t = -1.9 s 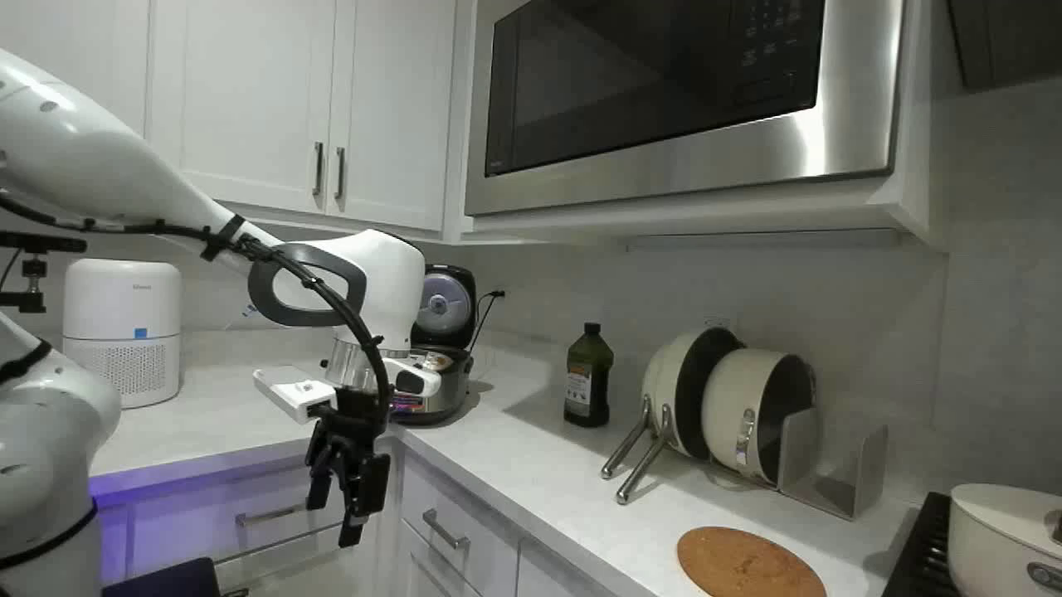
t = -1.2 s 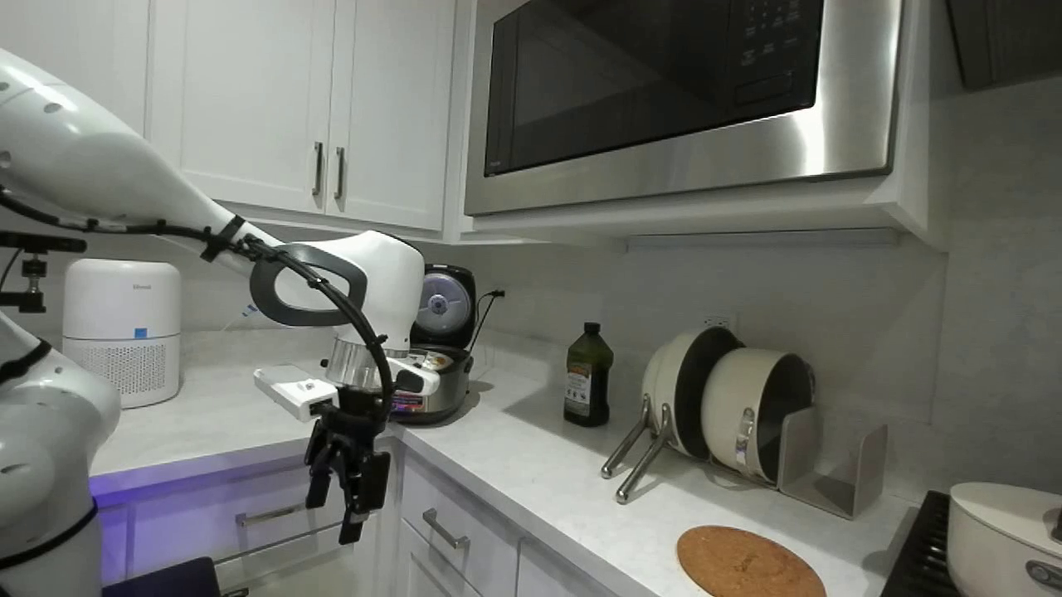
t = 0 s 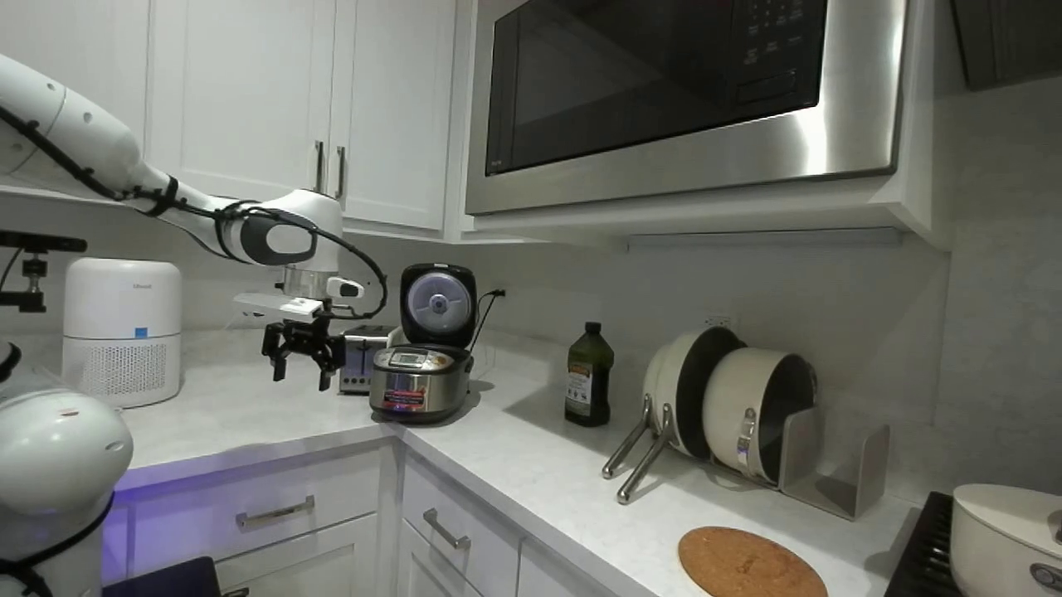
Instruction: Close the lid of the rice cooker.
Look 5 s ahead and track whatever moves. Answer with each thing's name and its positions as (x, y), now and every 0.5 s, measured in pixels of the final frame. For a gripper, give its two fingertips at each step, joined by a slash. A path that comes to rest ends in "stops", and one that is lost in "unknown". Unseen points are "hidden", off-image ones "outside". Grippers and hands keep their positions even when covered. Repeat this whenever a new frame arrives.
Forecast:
gripper: (324, 389)/(282, 381) (335, 324)/(299, 321) (346, 306)/(312, 304) (346, 306)/(312, 304) (344, 297)/(310, 295) (358, 252)/(325, 252) (392, 242)/(363, 247) (416, 247)/(390, 252) stops

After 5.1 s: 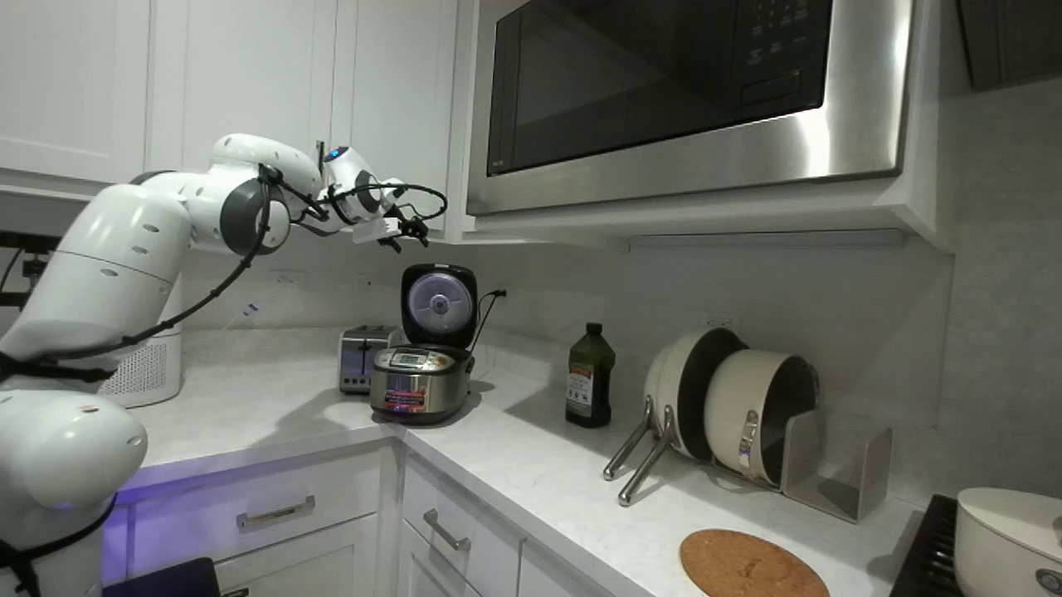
black rice cooker lid: (438, 305) (438, 305) (438, 305) (438, 305) (438, 305) (436, 307) (434, 309) (430, 317) (427, 327) (425, 336) (426, 343)
gripper: (425, 244)/(399, 250) (431, 245)/(409, 251) (432, 248)/(424, 250) (440, 255)/(440, 255) (440, 262)/(440, 262) (437, 266)/(436, 266) (433, 272)/(433, 272) (432, 291)/(432, 291) (432, 310)/(432, 310) (430, 320)/(430, 320) (429, 334)/(428, 334)

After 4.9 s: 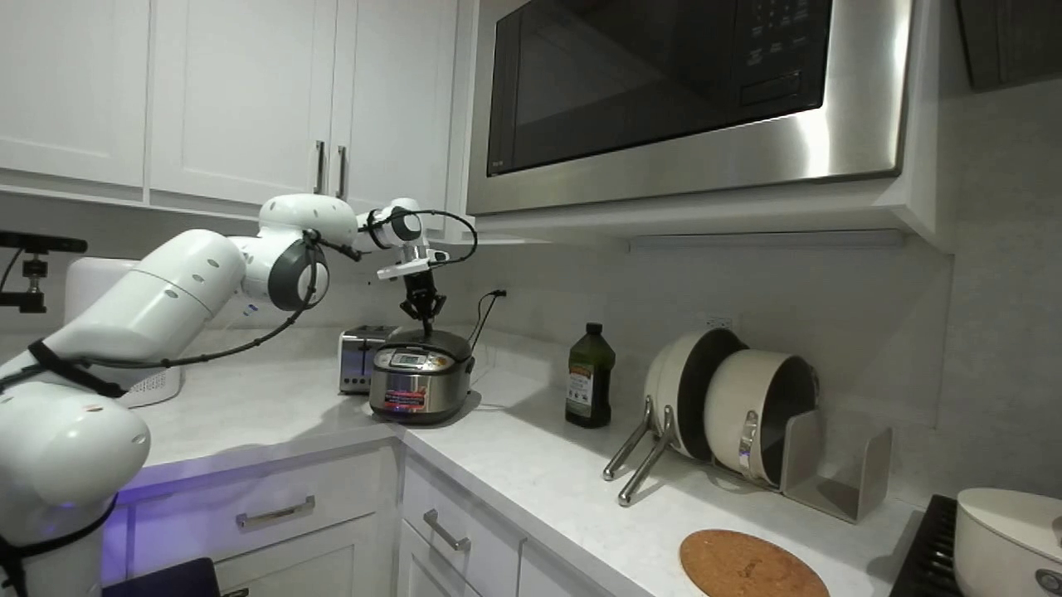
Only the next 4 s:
gripper: (429, 333)/(428, 333) (428, 335)/(428, 335) (428, 336)/(428, 336) (431, 336)/(420, 337) (431, 326)/(403, 328) (423, 297)/(391, 299) (419, 267)/(385, 270) (407, 244)/(371, 247) (402, 237)/(367, 241)

